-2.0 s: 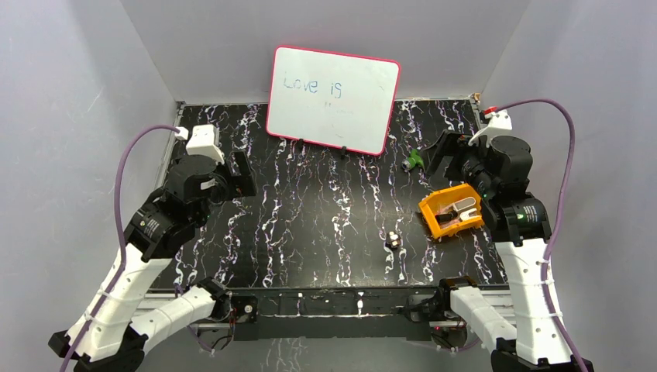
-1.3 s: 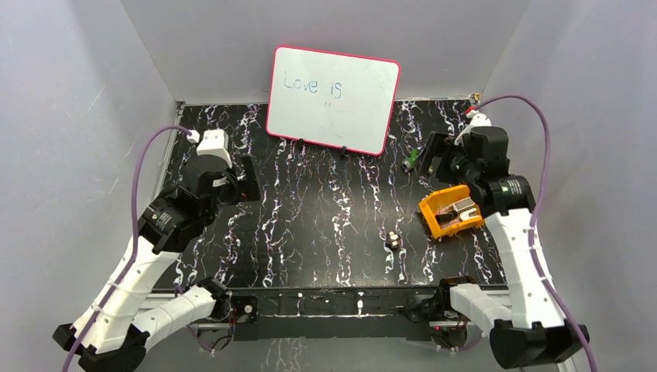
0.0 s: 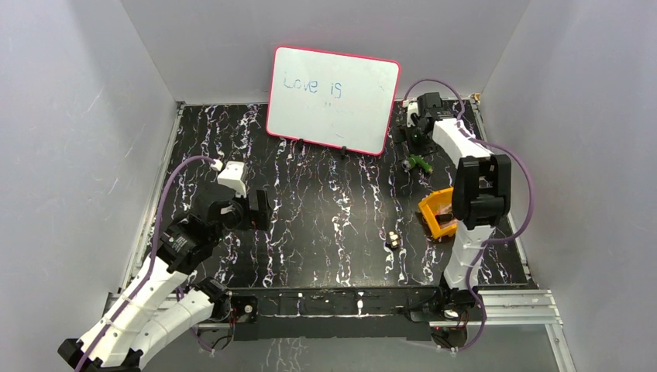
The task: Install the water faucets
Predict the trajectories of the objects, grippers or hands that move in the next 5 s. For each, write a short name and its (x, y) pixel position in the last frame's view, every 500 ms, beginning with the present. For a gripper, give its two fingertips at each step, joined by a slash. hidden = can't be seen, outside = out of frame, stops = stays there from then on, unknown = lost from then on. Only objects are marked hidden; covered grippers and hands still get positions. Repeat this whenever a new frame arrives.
green faucet with chrome knob: (416, 162) (416, 162) (416, 162) (416, 162) (421, 159) (405, 170) (345, 222) hidden hidden hidden (306, 234)
robot's left gripper: (239, 205)/(271, 209) (239, 205)/(271, 209) (242, 205)/(273, 209) (243, 205)/(274, 210) (244, 205)/(275, 210) (241, 205)/(272, 208) (224, 205)/(257, 203) (210, 207)/(245, 203) (213, 208)/(247, 205) stops
robot's right gripper: (398, 161)/(422, 156) (398, 164)/(421, 158) (400, 169)/(423, 163) (401, 169)/(422, 165) (407, 164)/(429, 162) (375, 157)/(399, 154) (324, 229)/(345, 217) (307, 249)/(325, 233) (294, 243)/(314, 226) (304, 252)/(325, 233) (314, 248)/(333, 232)

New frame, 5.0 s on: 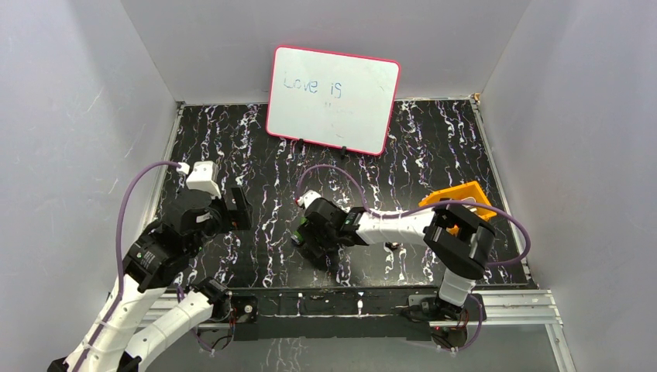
green faucet with chrome knob: (306, 234) (307, 234) (313, 232) (321, 228) (324, 224) (327, 222) (323, 226) (319, 225) stops
robot's left gripper: (217, 207)/(251, 206) (220, 206)/(254, 205) (224, 206)/(257, 205) (231, 186)/(265, 192) (239, 173)/(270, 194) (269, 193)/(282, 231) (295, 197)/(296, 236) (311, 200)/(309, 233) (316, 214)/(314, 229) (316, 222)/(315, 228) (312, 223)/(311, 229)
robot's right gripper: (314, 248)/(333, 232) (313, 242)/(325, 233) (317, 240)/(324, 236) (335, 227)/(342, 224) (345, 218)/(352, 215) (337, 231)/(341, 228) (332, 233)/(334, 229) (328, 230)/(329, 227) (326, 228)/(327, 225) (327, 225)/(328, 223) (342, 212)/(347, 192)

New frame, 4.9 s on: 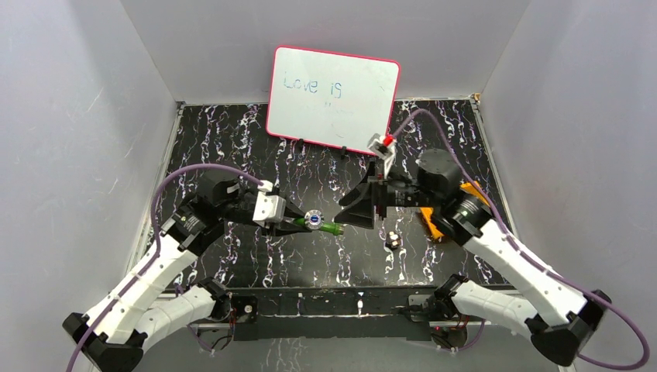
green faucet with chrome knob: (317, 223) (315, 218) (314, 217) (313, 216) (313, 215) (311, 213) (307, 210) (303, 207) (302, 206) (304, 208) (295, 196)
robot's left gripper: (313, 223)/(312, 230) (311, 222)/(311, 228) (311, 223)/(310, 229) (310, 222)/(309, 228) (309, 221)/(309, 227) (309, 217)/(309, 228) (312, 211)/(311, 232) (314, 214)/(314, 224) (314, 214)/(314, 222) (313, 217)/(314, 224) (298, 204)/(302, 208)
robot's right gripper: (334, 217)/(338, 202) (345, 212)/(350, 187) (331, 229)/(332, 198) (322, 230)/(324, 200) (322, 230)/(323, 207) (322, 227)/(322, 215) (317, 223)/(318, 212) (310, 222)/(310, 211) (311, 222)/(311, 211) (325, 227)/(328, 203) (347, 200)/(368, 191)

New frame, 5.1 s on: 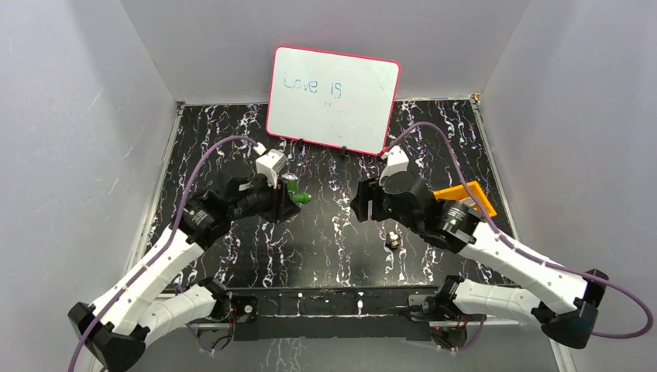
green faucet with chrome knob: (293, 192) (279, 208) (275, 202) (278, 202) (277, 202) (266, 195) (253, 190) stops
silver hex nut fitting: (393, 240) (393, 240) (393, 240) (393, 240) (392, 240) (372, 239) (355, 242) (347, 240) stops
robot's left gripper: (295, 206)/(299, 209) (278, 219)/(284, 220) (277, 216)/(283, 217) (279, 217)/(285, 218) (279, 216)/(285, 217) (268, 205)/(274, 206) (250, 201)/(257, 202) (247, 203)/(254, 204) (248, 203)/(255, 204) (250, 203)/(257, 204) (253, 204)/(260, 205)
robot's right gripper: (352, 203)/(374, 197) (381, 218)/(405, 221) (386, 232)/(409, 236) (385, 239)/(404, 242) (386, 240)/(399, 241) (366, 240)/(379, 236) (349, 245)/(359, 237) (343, 245)/(353, 234) (336, 242)/(352, 227) (349, 230)/(371, 231) (340, 226)/(359, 232)

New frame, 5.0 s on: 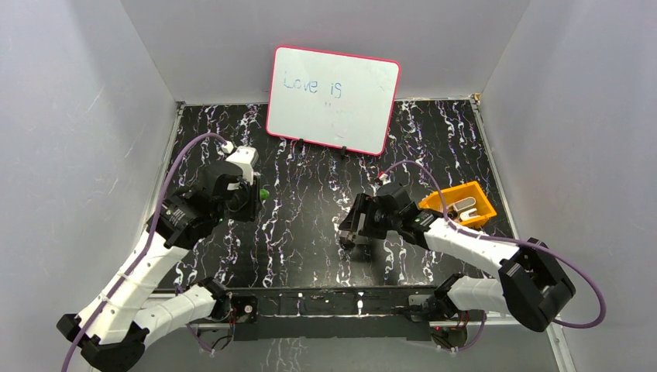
green faucet with chrome knob: (254, 191) (256, 191) (258, 192) (258, 192) (260, 192) (264, 192) (265, 192) stops
silver hex nut fitting: (347, 242) (347, 242) (347, 242) (347, 242) hidden hidden hidden hidden (359, 235) stops
robot's left gripper: (253, 204)/(260, 205) (255, 203)/(262, 205) (256, 204)/(263, 205) (258, 204)/(264, 205) (259, 204)/(265, 205) (264, 204)/(270, 205) stops
robot's right gripper: (340, 226)/(359, 232) (341, 234)/(359, 239) (342, 237)/(356, 241) (344, 236)/(354, 239) (351, 224)/(363, 224) (361, 236)/(373, 232) (361, 243)/(372, 237) (355, 245)/(373, 235) (350, 227)/(373, 222) (348, 230)/(369, 227) (354, 235)/(372, 232)

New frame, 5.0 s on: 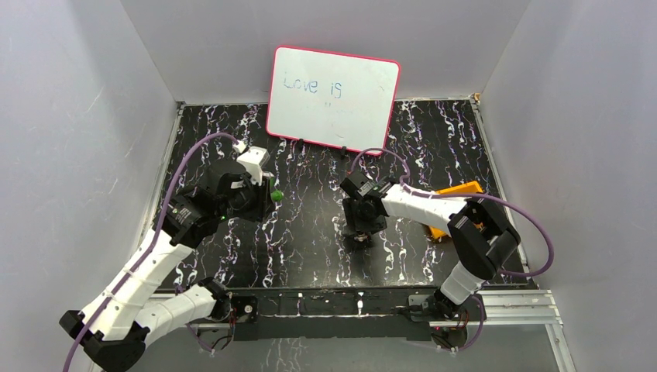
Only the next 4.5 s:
green faucet with chrome knob: (270, 191) (271, 192) (272, 193) (275, 191) (280, 184) (287, 182) (294, 180) (300, 178) stops
silver hex nut fitting: (359, 235) (359, 235) (359, 235) hidden hidden hidden hidden (356, 192) (352, 190) (348, 188)
robot's left gripper: (268, 205)/(274, 207) (268, 205)/(274, 207) (270, 208)/(276, 210) (274, 206)/(280, 207) (284, 197)/(290, 199) (301, 184)/(305, 187) (309, 189)/(311, 195) (313, 194)/(313, 200) stops
robot's right gripper: (353, 235)/(372, 232) (353, 236)/(369, 234) (355, 239)/(368, 237) (353, 231)/(366, 229) (338, 211)/(349, 207) (349, 202)/(357, 190) (353, 200)/(357, 181) (345, 202)/(347, 180) (341, 200)/(343, 176) (337, 198)/(338, 174)

